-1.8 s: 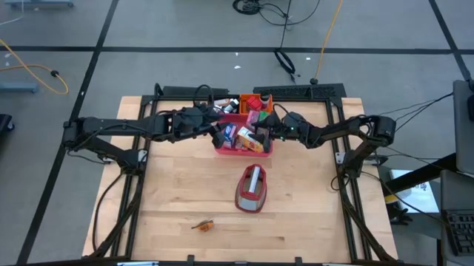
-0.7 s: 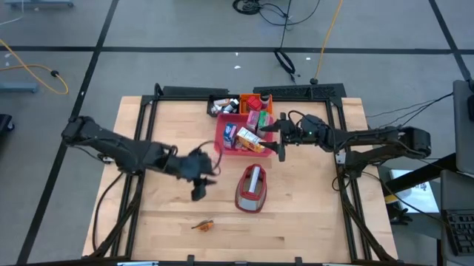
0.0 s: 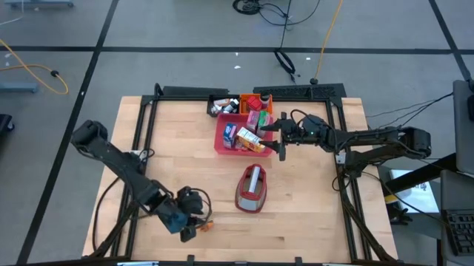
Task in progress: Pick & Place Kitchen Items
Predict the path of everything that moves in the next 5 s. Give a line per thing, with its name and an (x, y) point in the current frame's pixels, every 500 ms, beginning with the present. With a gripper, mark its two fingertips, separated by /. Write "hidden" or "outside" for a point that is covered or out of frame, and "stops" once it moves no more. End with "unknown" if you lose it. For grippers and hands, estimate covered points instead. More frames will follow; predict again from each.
orange snack packet: (204, 225) (203, 225) (206, 216) (213, 183) (225, 156) (238, 137) (255, 137) (260, 136) (260, 135) (266, 122) (273, 104)
robot's left gripper: (203, 213)/(204, 221) (203, 220)/(205, 227) (204, 215)/(204, 215) (210, 182)/(210, 182) (218, 144)/(218, 144) (235, 134)/(235, 134) (256, 133)/(256, 133) (259, 133)/(259, 133) (259, 132)/(259, 133) (243, 117)/(245, 125) (234, 121)/(238, 130)
robot's right gripper: (259, 141)/(260, 129) (259, 141)/(260, 129) (259, 141)/(260, 129) (259, 140)/(260, 128) (259, 141)/(259, 129) (259, 140)/(259, 127) (259, 139)/(259, 127) (259, 134)/(259, 134) (259, 134)/(259, 134) (265, 119)/(265, 119) (272, 102)/(272, 102)

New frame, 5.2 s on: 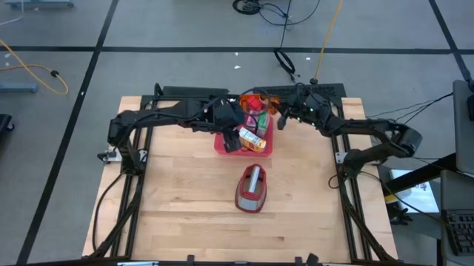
orange snack packet: (272, 104) (264, 102) (260, 101) (257, 102) stops
robot's left gripper: (235, 121)/(238, 131) (235, 122)/(238, 132) (237, 121)/(241, 131) (237, 121)/(241, 131) (237, 121)/(241, 131) (233, 120)/(236, 130) (208, 127)/(212, 136) (193, 137)/(196, 145) (193, 148)/(194, 156) stops
robot's right gripper: (271, 101)/(271, 101) (266, 102)/(266, 102) (259, 99)/(260, 98) (258, 100)/(260, 97) (257, 100)/(259, 96) (261, 106)/(263, 102) (284, 145)/(284, 141) (293, 164)/(292, 162) stops

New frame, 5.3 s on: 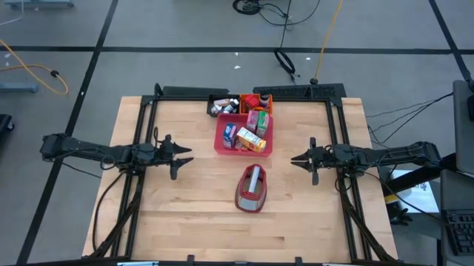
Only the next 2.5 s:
robot's right gripper: (291, 164)/(291, 162) (298, 154)/(298, 152) stops

